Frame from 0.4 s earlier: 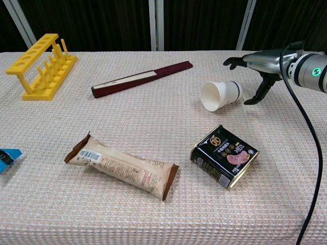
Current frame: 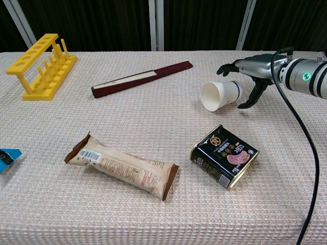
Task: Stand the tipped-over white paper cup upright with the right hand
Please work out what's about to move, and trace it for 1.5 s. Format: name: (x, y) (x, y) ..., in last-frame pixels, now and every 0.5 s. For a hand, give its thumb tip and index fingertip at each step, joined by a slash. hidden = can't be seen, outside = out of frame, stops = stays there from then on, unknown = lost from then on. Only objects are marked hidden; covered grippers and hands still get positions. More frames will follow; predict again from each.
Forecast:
white paper cup: (221, 95) (218, 90) (223, 87) (224, 93)
right robot hand: (238, 107)/(217, 73) (224, 99)/(211, 76) (230, 80)/(203, 58) (244, 67)/(217, 41)

